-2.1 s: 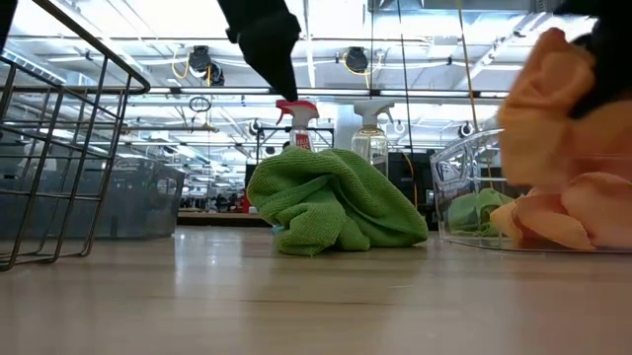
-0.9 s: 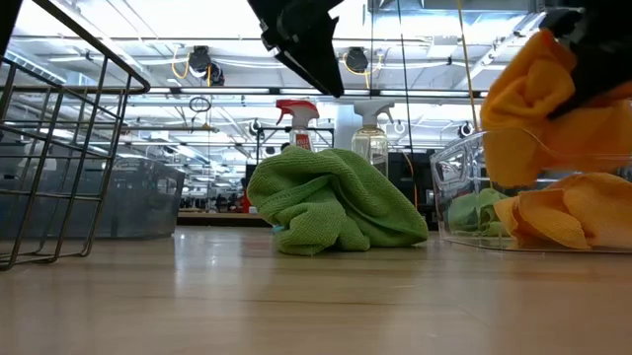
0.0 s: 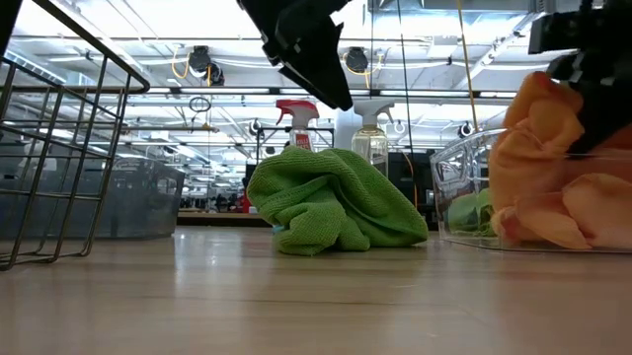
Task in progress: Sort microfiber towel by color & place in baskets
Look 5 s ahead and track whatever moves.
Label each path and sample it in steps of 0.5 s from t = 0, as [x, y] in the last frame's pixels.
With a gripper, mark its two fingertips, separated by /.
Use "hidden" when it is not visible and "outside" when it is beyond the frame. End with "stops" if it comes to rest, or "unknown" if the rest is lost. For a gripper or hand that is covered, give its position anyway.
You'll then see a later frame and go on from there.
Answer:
orange microfiber towel: [563, 154] [567, 158] [567, 160] [564, 168] [560, 179] [559, 185] [561, 197] [558, 187] stops
robot's left gripper: [337, 106]/[347, 107] [338, 100]/[347, 99] [337, 96]/[345, 94] [337, 96]/[346, 94] [337, 95]/[345, 94] [352, 83]/[365, 74] [354, 64]/[365, 48] stops
robot's right gripper: [569, 156]/[566, 154] outside/[618, 139] [626, 101]/[615, 109] [586, 155]/[586, 155] [546, 178]/[546, 178] [553, 185]/[553, 185] [563, 241]/[563, 241] [549, 199]/[549, 199] [597, 131]/[597, 131] [625, 163]/[625, 163] [593, 193]/[596, 192]

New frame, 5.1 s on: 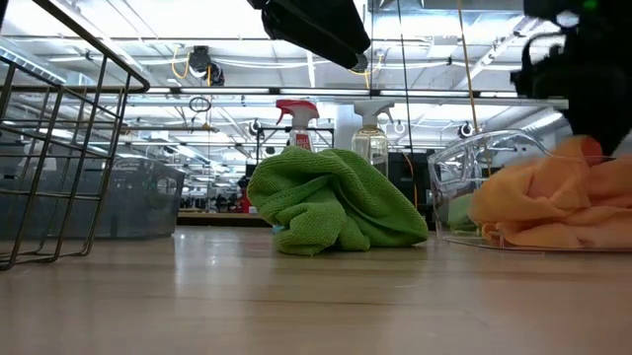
orange microfiber towel: [555, 186] [555, 183] [555, 183] [557, 183] [560, 183] [560, 187] [558, 194] [556, 199] stops
robot's right gripper: [589, 172]/[594, 170] [610, 93]/[616, 98] outside outside outside [546, 122]/[546, 122] [569, 182]/[569, 182] [566, 207]/[566, 207] [525, 146]/[525, 146] [542, 200]/[542, 200] [555, 223]/[555, 223]

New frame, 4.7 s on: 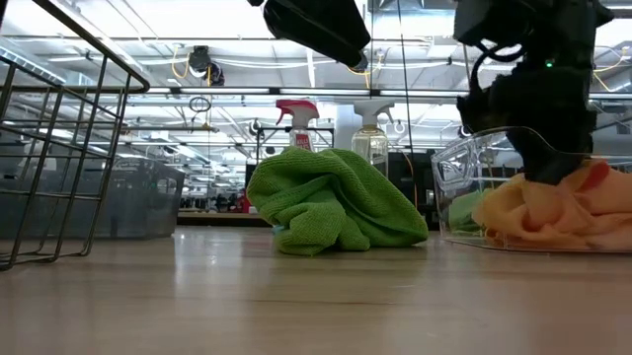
green microfiber towel: [333, 203] [333, 203] [333, 203] [333, 203] [335, 208] [338, 213] [339, 213] [334, 190] [286, 79] [218, 73] [150, 66]
robot's left gripper: [357, 60]/[364, 41] [357, 59]/[364, 41] [358, 63]/[370, 52] [328, 106]/[343, 92] [312, 136]/[335, 125] [304, 178]/[327, 190] [317, 243]/[336, 260] [319, 187]/[320, 187] [264, 65]/[266, 64] [168, 26]/[168, 24] [119, 37]/[118, 36]
robot's right gripper: [539, 213]/[539, 213] [541, 200]/[541, 200] [513, 139]/[513, 139] [479, 83]/[479, 83] [468, 90]/[468, 90] [464, 98]/[464, 98] [468, 77]/[468, 77] [465, 71]/[465, 71] stops

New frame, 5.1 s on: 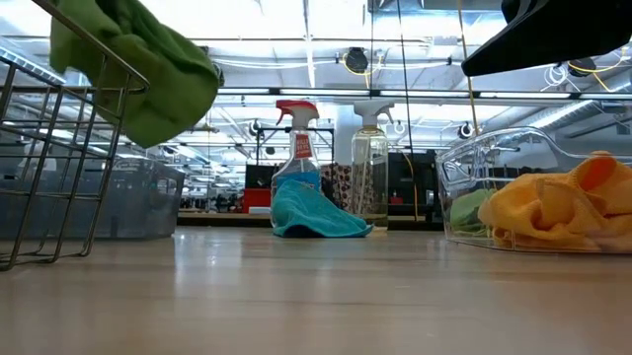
green microfiber towel: [136, 65] [123, 69] [109, 67] [101, 85] [93, 102] [86, 132] [79, 181] stops
robot's left gripper: [115, 44]/[114, 43] [103, 40]/[101, 38] [88, 38]/[86, 36] [85, 71]/[81, 70] [81, 87]/[76, 87] [89, 87]/[78, 87] [100, 92]/[76, 97] [75, 90]/[50, 88] [28, 128]/[17, 127] [17, 137]/[10, 137] [6, 123]/outside
robot's right gripper: [466, 71]/[466, 71] [467, 72]/[467, 72] [477, 75]/[477, 75] [470, 78]/[470, 78] [459, 83]/[459, 83] [437, 95]/[437, 95] stops

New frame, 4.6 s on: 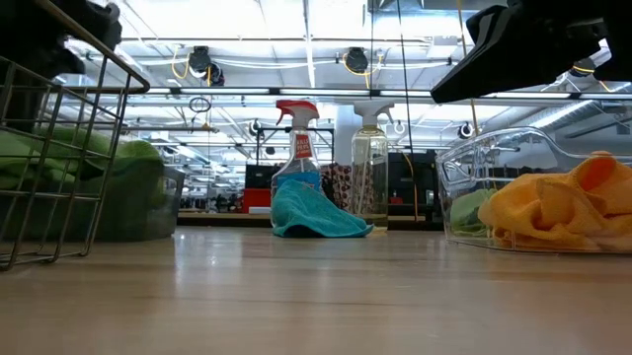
green microfiber towel: [79, 182] [79, 183] [79, 183] [79, 183] [78, 184] [76, 193] stops
robot's left gripper: [18, 129]/[11, 127] [4, 123]/[0, 117] outside outside [9, 129]/[9, 129] [56, 143]/[56, 143] [62, 194]/[62, 194] [76, 153]/[72, 154] [105, 167]/[104, 169] [104, 216]/[104, 216] [104, 215]/[103, 215]

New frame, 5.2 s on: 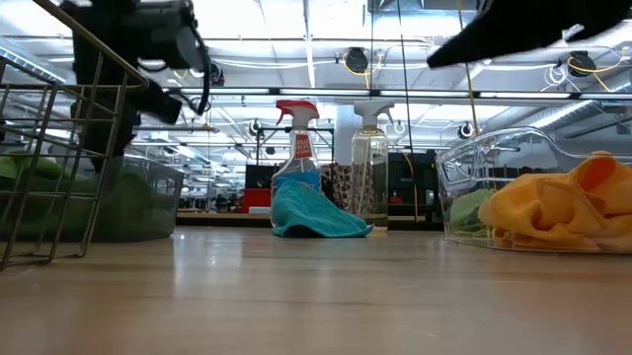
green microfiber towel: [484, 212] [484, 212] [484, 212] [484, 212] [484, 212] [484, 213] [482, 215] [480, 196] [478, 176] [470, 150] [438, 97]
robot's left gripper: [110, 189]/[109, 190] [175, 127]/[176, 127] [233, 64]/[235, 62] [266, 90]/[268, 89] [297, 49]/[300, 47] [294, 55]/[297, 53] [295, 55]/[298, 52] [294, 58]/[296, 56] [293, 58]/[296, 56] [294, 58]/[296, 55] [313, 22]/[316, 18]
robot's right gripper: [430, 64]/[430, 64] [455, 89]/[455, 89] [466, 123]/[466, 123] [470, 144]/[473, 143] [468, 177]/[481, 172] [473, 182]/[484, 177] [479, 213]/[492, 209] [484, 227]/[488, 225] [484, 201]/[484, 201] [468, 109]/[468, 110] [454, 32]/[454, 33]

